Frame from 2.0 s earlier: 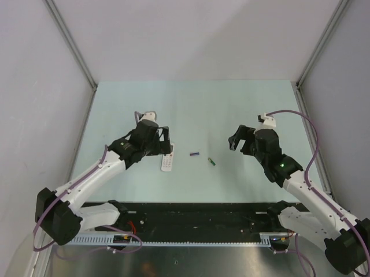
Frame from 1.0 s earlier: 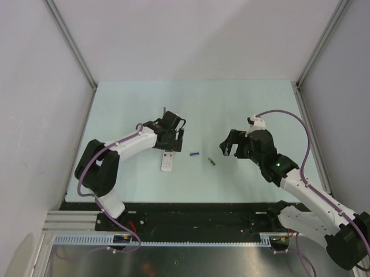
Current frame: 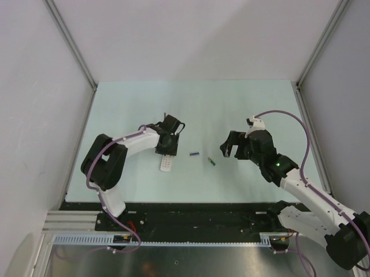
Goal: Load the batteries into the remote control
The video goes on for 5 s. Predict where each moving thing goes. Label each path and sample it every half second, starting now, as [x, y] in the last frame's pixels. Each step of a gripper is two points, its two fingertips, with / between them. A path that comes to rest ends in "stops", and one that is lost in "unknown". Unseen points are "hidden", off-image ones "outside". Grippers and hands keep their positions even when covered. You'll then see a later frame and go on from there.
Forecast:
white remote control: [168, 158] [172, 147] [192, 131] [194, 133] [193, 139] [196, 141] [198, 141] [200, 139] [200, 139] [200, 138] [207, 142]
white battery cover: hidden hidden hidden hidden [196, 154] [199, 156] [200, 156] hidden hidden hidden [227, 185]
robot's left gripper: [164, 153]/[173, 155] [168, 143]/[178, 143] [193, 123]/[197, 127] [196, 124]/[194, 130] [199, 132]/[194, 140] [202, 133]/[196, 141] [202, 133]/[197, 141] [205, 130]/[201, 137] [203, 130]/[201, 137] [204, 128]/[200, 138] [198, 124]/[199, 134]
robot's right gripper: [221, 147]/[239, 147] [220, 146]/[238, 147] [214, 145]/[224, 142] [209, 147]/[211, 140] [199, 146]/[193, 145] [201, 154]/[191, 149] [195, 157]/[196, 140] [183, 162]/[196, 150] [193, 153]/[206, 141] [195, 149]/[199, 145] [203, 155]/[211, 149]

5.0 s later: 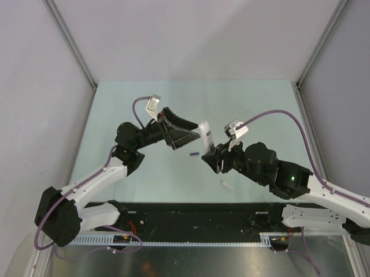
white remote control: [208, 143] [206, 142] [205, 143] [205, 143] [196, 142] [185, 140] [180, 159] [176, 170] [175, 174] stops
robot's left gripper: [198, 125]/[199, 133] [193, 127]/[200, 132] [199, 135]/[208, 138] [204, 134]/[210, 136] [205, 134]/[208, 134] [185, 129]/[188, 129] [181, 155]/[183, 156] [177, 163]/[179, 164] stops
robot's right gripper: [204, 155]/[212, 150] [204, 155]/[212, 150] [202, 155]/[212, 151] [202, 155]/[212, 152] [198, 158]/[213, 152] [216, 157]/[234, 152] [225, 180]/[236, 177] [218, 186]/[227, 183] [221, 184]/[229, 183] [226, 183]/[228, 183] [227, 176]/[227, 176]

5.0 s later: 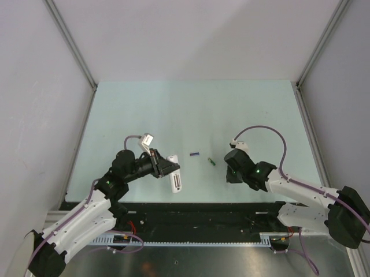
white battery cover: hidden hidden [226, 160] [228, 160] [227, 159] [224, 156] [223, 154] [223, 154] [223, 153] [224, 149] [222, 146]
robot's right gripper: [227, 176]/[227, 176] [224, 158]/[224, 158] [229, 152]/[230, 153] [228, 153]/[235, 156] [235, 168]/[235, 168] [218, 158]/[218, 158] [220, 144]/[220, 144] [216, 148]/[216, 148] [223, 160]/[223, 160] [222, 149]/[222, 149] [222, 144]/[223, 144]

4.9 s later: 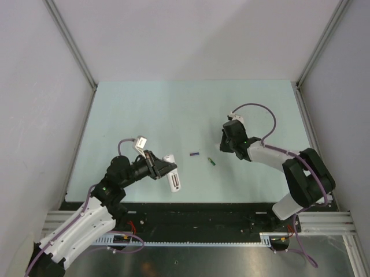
white remote control: [172, 173] [172, 173] [171, 173] [171, 173] [171, 173] [171, 173] [171, 173] [172, 170] [173, 167] [174, 164] [175, 163]
white battery cover: [222, 147] [222, 146] [221, 146] [220, 151] [217, 154] hidden hidden hidden hidden hidden hidden
green battery: [212, 162] [212, 162] [212, 162] [212, 162] [212, 162] hidden hidden hidden hidden [197, 167] [189, 169]
robot's left gripper: [174, 164]/[176, 165] [174, 164]/[175, 165] [173, 164]/[175, 165] [173, 164]/[175, 165] [173, 164]/[174, 165] [173, 164]/[175, 165] [173, 165]/[175, 165] [173, 161]/[175, 161] [174, 155]/[176, 156] [175, 154]/[177, 155] [176, 151]/[177, 152]
robot's right gripper: [221, 146]/[222, 146] [225, 135]/[225, 135] [226, 138]/[226, 138] [227, 150]/[227, 150] [220, 142]/[225, 142] [208, 158]/[214, 156] [212, 161]/[213, 160] [210, 151]/[210, 151] [208, 161]/[208, 161] [197, 166]/[197, 166] [183, 176]/[183, 176]

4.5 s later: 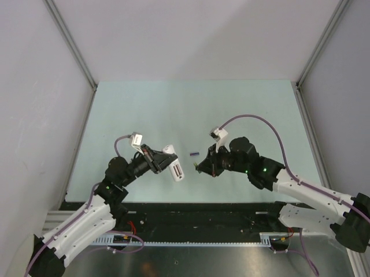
white remote control: [174, 163] [175, 163] [176, 162] [177, 162] [179, 164] [179, 165] [180, 165] [184, 157] [187, 152] stops
green battery: [197, 167] [188, 169] [179, 171] [179, 172] [180, 173] [181, 173] [183, 172] [186, 164] [188, 159] hidden hidden
robot's left gripper: [175, 154]/[176, 155] [176, 151]/[178, 152] [178, 154]/[180, 155] [178, 154]/[179, 155] [180, 156]/[181, 157] [181, 158]/[182, 159] [183, 157]/[184, 158] [186, 147]/[186, 147] [189, 142]/[189, 141] stops
robot's right gripper: [197, 167]/[197, 167] [183, 176]/[183, 176] [180, 173]/[180, 173] [180, 173]/[180, 173] [182, 175]/[182, 175] [183, 175]/[183, 175] [183, 173]/[183, 173] [187, 163]/[187, 163] [189, 158]/[190, 157] [185, 156]/[190, 154] [180, 157]/[190, 153]

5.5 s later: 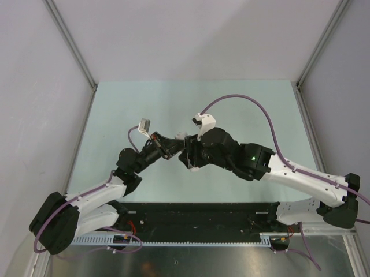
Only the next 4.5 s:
white remote control: [188, 152] [188, 152] [188, 152] [188, 152] [188, 153] [188, 156] [186, 158] stops
green battery: hidden hidden hidden hidden [190, 159] [189, 163] [187, 165] stops
robot's left gripper: [189, 141]/[189, 141] [190, 141]/[190, 141] [189, 141]/[189, 140] [189, 141]/[189, 140] [189, 142]/[189, 141] [189, 146]/[188, 145] [188, 147]/[187, 147] stops
robot's right gripper: [180, 156]/[191, 152] [181, 156]/[192, 152] [180, 155]/[192, 151] [181, 155]/[193, 151] [193, 147]/[207, 144] [200, 147]/[212, 146] [192, 156]/[199, 154] [188, 163]/[193, 161] stops

